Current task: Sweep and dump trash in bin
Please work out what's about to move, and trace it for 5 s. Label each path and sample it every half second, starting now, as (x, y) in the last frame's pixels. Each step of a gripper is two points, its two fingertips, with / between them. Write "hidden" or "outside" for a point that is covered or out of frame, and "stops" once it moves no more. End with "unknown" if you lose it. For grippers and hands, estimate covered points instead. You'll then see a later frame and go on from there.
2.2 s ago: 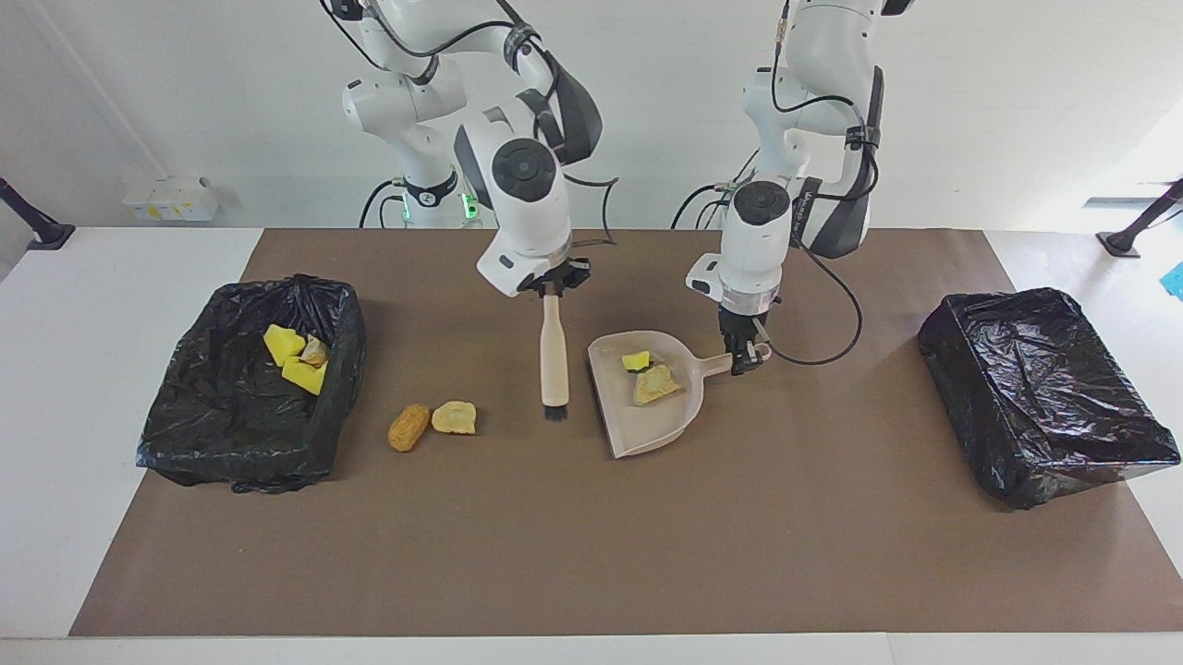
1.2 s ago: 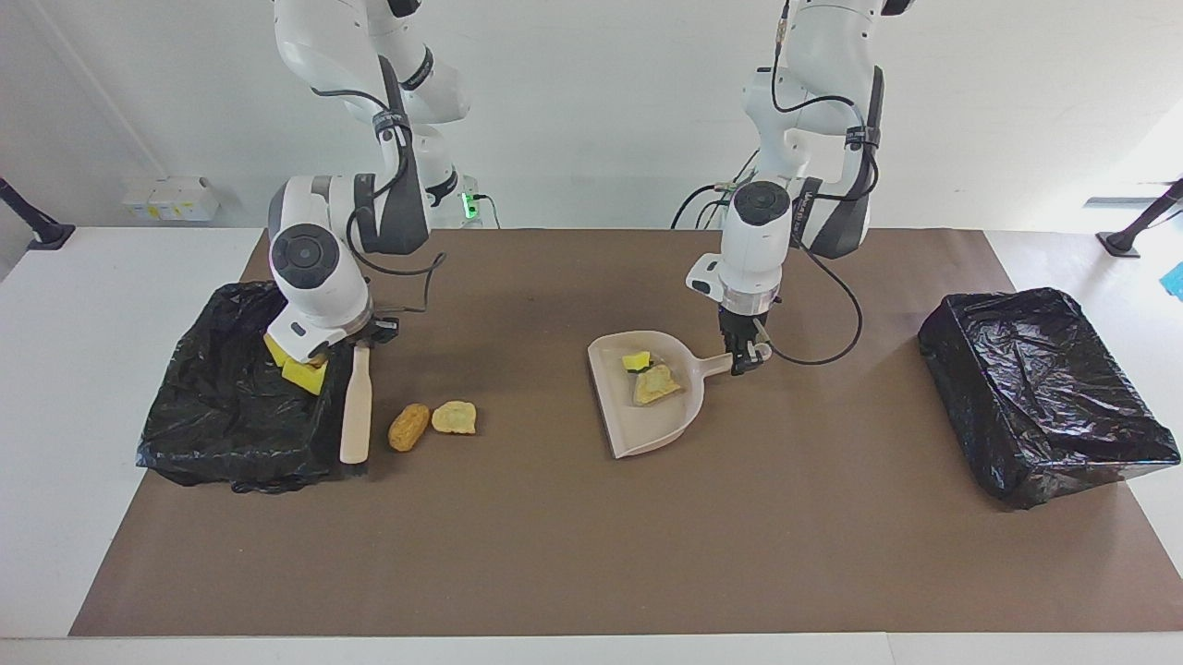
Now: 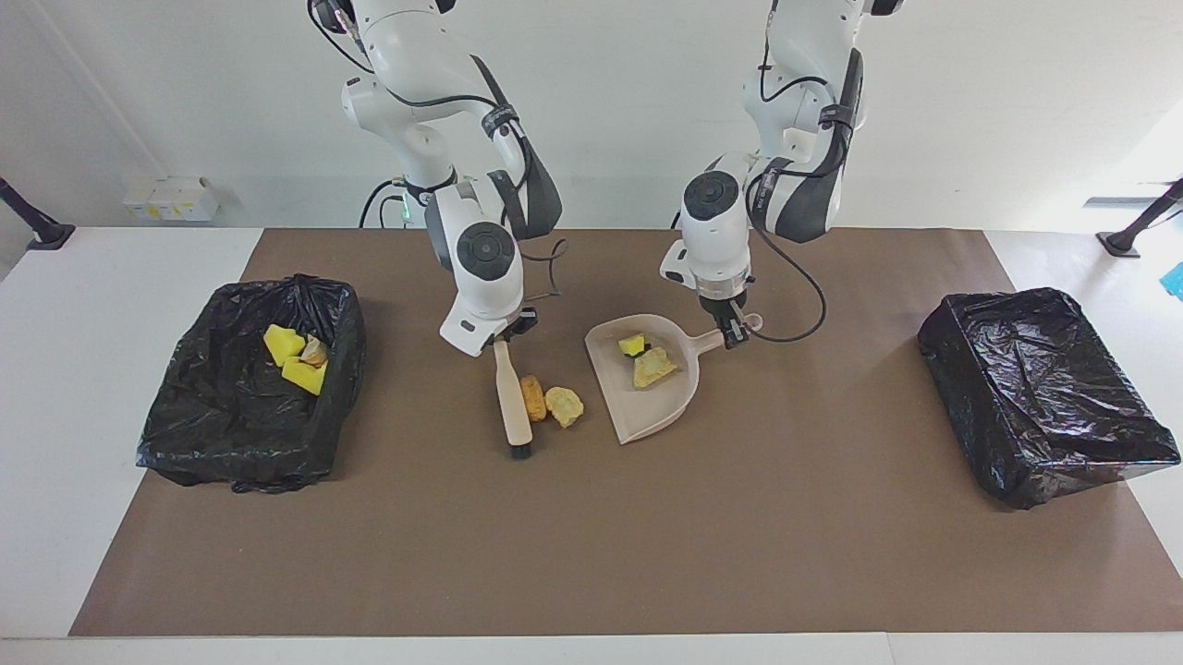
beige hand brush: (512, 393) (574, 385) (602, 378) (586, 364) (518, 354) (487, 352) (601, 307) (613, 300) stops
beige dustpan: (647, 373) (643, 375) (640, 381) (645, 386) (664, 390) (726, 388) (827, 376) (943, 347) (1041, 341) (1098, 353) (1123, 359)
orange-brown oval nugget: (532, 397) (594, 388) (630, 388) (632, 390) (654, 397) (713, 395) (814, 383) (930, 354) (1027, 346) (1065, 363) (1014, 380)
pale yellow pastry piece: (564, 405) (622, 390) (651, 405) (658, 408) (682, 416) (745, 418) (848, 409) (965, 382) (1063, 372) (1091, 386) (1053, 431)
tan bread chunk: (654, 368) (649, 369) (660, 375) (667, 381) (689, 386) (752, 384) (853, 373) (965, 347) (1065, 339) (1113, 356) (1059, 388)
small yellow sponge piece: (632, 345) (629, 347) (631, 355) (638, 357) (660, 360) (720, 355) (818, 343) (930, 315) (1026, 309) (1076, 327) (1049, 351)
robot's left gripper: (724, 333)/(731, 346) (721, 338)/(727, 351) (718, 351)/(725, 364) (726, 357)/(733, 369) (748, 363)/(755, 376) (815, 361)/(823, 377) (918, 353)/(928, 370) (1040, 328)/(1051, 345) (1149, 314)/(1162, 330) outside outside
robot's right gripper: (492, 342)/(506, 339) (551, 338)/(565, 334) (582, 330)/(595, 326) (563, 310)/(577, 306) (494, 299)/(508, 297) (486, 294)/(501, 293) (601, 253)/(614, 253) (608, 257)/(621, 257) (600, 255)/(628, 254) (541, 252)/(594, 252) (365, 286)/(427, 290)

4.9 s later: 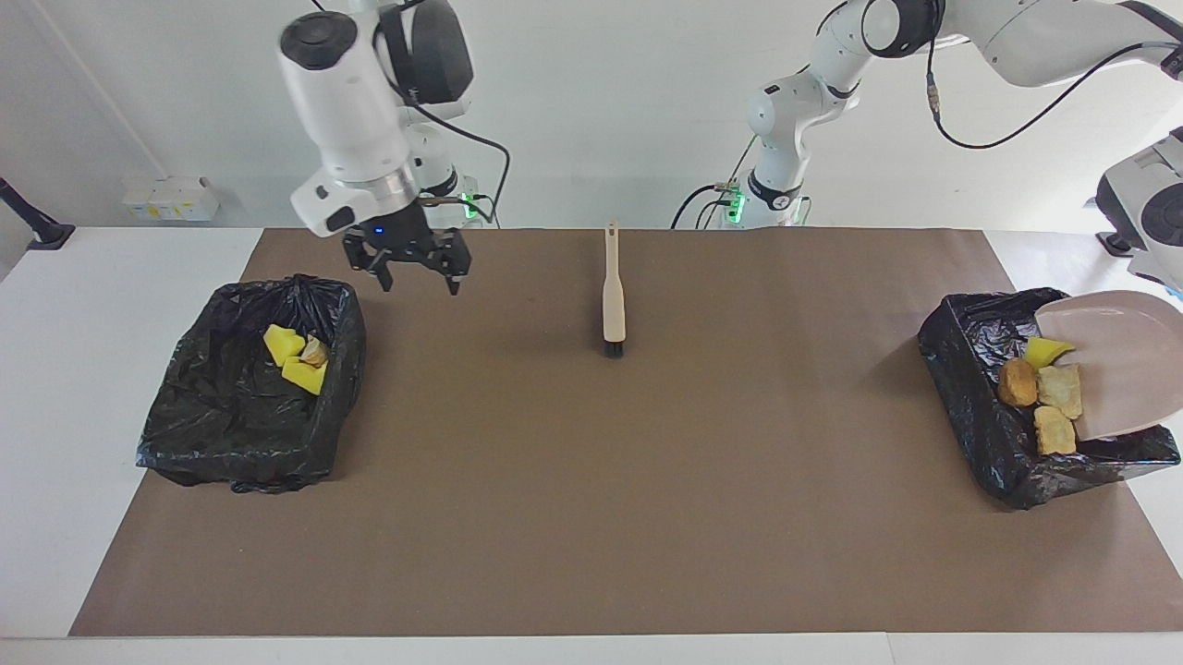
beige dustpan: (1120, 364) (1148, 316) (1062, 340) (939, 377) (864, 431) (782, 470) (690, 476) (623, 475) stops
orange-brown oval nugget: (1017, 381) (994, 373) stops
robot's left gripper: outside outside outside (1034, 316)/(1050, 331) (904, 345)/(924, 354) (793, 378)/(812, 383) (672, 388)/(691, 389) (615, 399)/(646, 399) (704, 410)/(761, 405) (860, 377)/(923, 378) (879, 296)/(941, 301)
robot's right gripper: (387, 287)/(448, 290) (286, 248)/(350, 251) (269, 251)/(333, 253) stops

